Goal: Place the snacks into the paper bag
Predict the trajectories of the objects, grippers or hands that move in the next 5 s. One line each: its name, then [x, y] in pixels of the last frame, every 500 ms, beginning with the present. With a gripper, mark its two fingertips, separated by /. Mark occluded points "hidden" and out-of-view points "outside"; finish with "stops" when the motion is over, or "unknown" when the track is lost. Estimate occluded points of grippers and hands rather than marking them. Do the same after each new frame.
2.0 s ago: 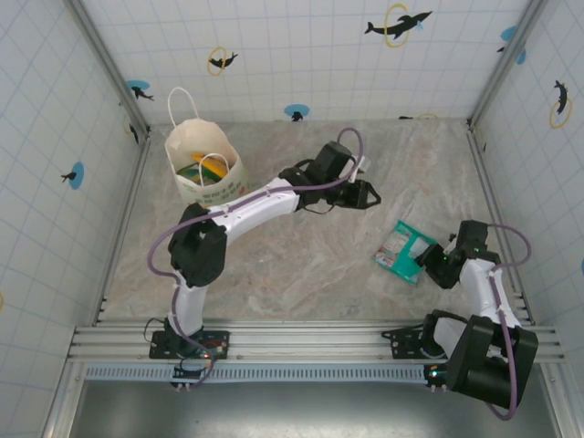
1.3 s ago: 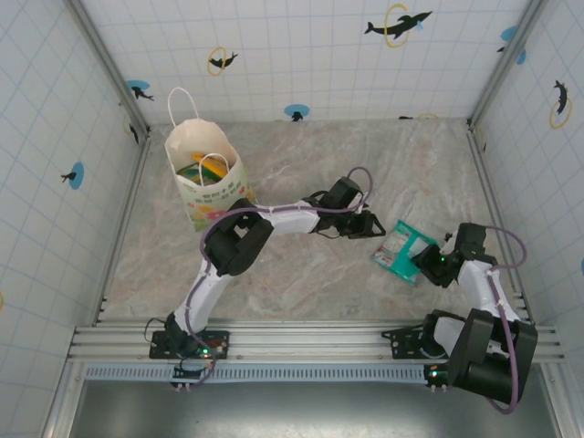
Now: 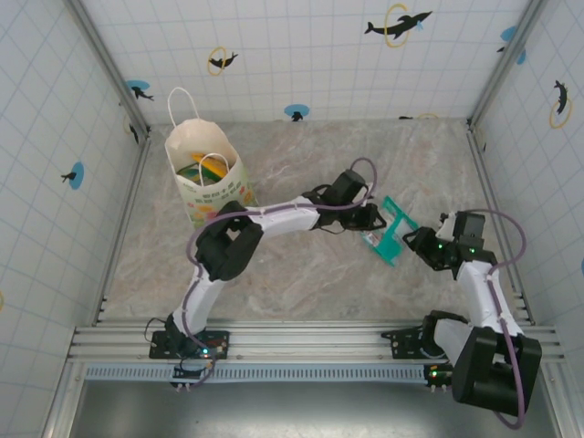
teal snack packet: [390, 231] [349, 166] [289, 109] [213, 87] [190, 118] [194, 152] [202, 164] [210, 171] [210, 170] [210, 169] [229, 181]
floral paper bag: [210, 173] [210, 173] [210, 173] [210, 173] [210, 173] [210, 173] [210, 173] [210, 173] [210, 173] [212, 172] [229, 190]
robot's left gripper: [382, 226]/[385, 226] [342, 164]/[346, 164] [282, 110]/[286, 110] [207, 89]/[211, 87] [170, 113]/[174, 111] [184, 154]/[188, 151] [176, 138]/[190, 127] [194, 140]/[211, 138] [197, 156]/[218, 165] [219, 162]/[219, 162] [252, 169]/[252, 169]
robot's right gripper: [403, 237]/[413, 247] [380, 209]/[392, 215] [337, 199]/[350, 199] [296, 191]/[309, 189] [290, 193]/[302, 191] [291, 194]/[303, 192] [291, 193]/[303, 192] [291, 193]/[303, 192] [286, 193]/[299, 191] [287, 194]/[299, 192] [306, 183]/[320, 182]

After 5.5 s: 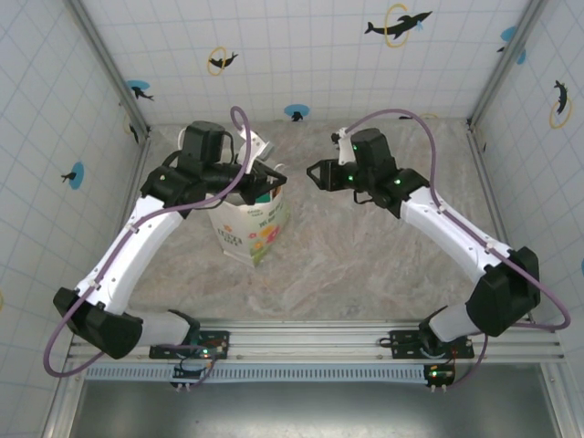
teal snack packet: [248, 193] [246, 198] [246, 198] [246, 198] [246, 198] [249, 197] [252, 195] [279, 187] [306, 189] stops
floral paper bag: [245, 208] [247, 209] [247, 209] [247, 209] [247, 209] [249, 207] [253, 202] [277, 191] [306, 190] stops
robot's left gripper: [285, 180]/[285, 180] [269, 160]/[281, 169] [245, 137]/[267, 144] [195, 133]/[220, 128] [190, 152]/[213, 143] [191, 155]/[213, 146] [194, 160]/[215, 152] [204, 166]/[222, 157] [227, 174]/[244, 165] [253, 177]/[272, 168] [262, 167]/[279, 163]
robot's right gripper: [308, 171]/[324, 170] [294, 174]/[309, 171] [292, 168]/[307, 166] [262, 143]/[278, 135] [251, 166]/[263, 153] [253, 163]/[258, 158] [266, 154]/[266, 154] [310, 161]/[310, 161] [339, 170]/[339, 170] stops

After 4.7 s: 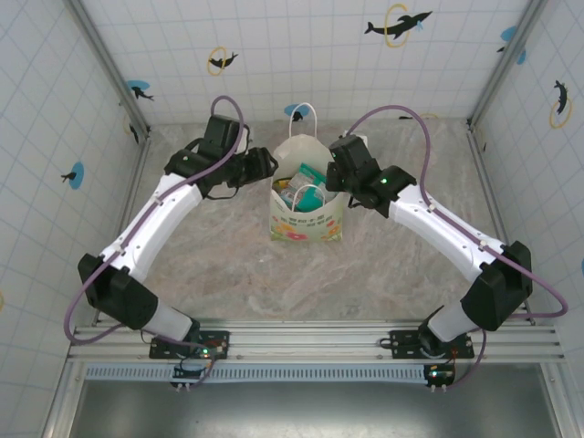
teal snack packet: [306, 189] [306, 189] [316, 191] [322, 193] [327, 194] stops
floral paper bag: [306, 190] [306, 190] [314, 193] [320, 194] [325, 195] stops
robot's left gripper: [258, 172]/[277, 165] [266, 165]/[281, 161] [277, 166]/[277, 166] [282, 169]/[293, 167] [230, 151]/[262, 144] [181, 194]/[213, 185] [177, 225]/[208, 218] [173, 224]/[204, 217] [171, 198]/[203, 194] [178, 230]/[208, 226] [168, 230]/[197, 222]
robot's right gripper: [339, 170]/[339, 170] [339, 171]/[340, 171] [346, 172]/[347, 172] [360, 172]/[371, 173] [393, 163]/[418, 169] [402, 207]/[434, 214] [401, 232]/[432, 237] [402, 220]/[434, 224] stops

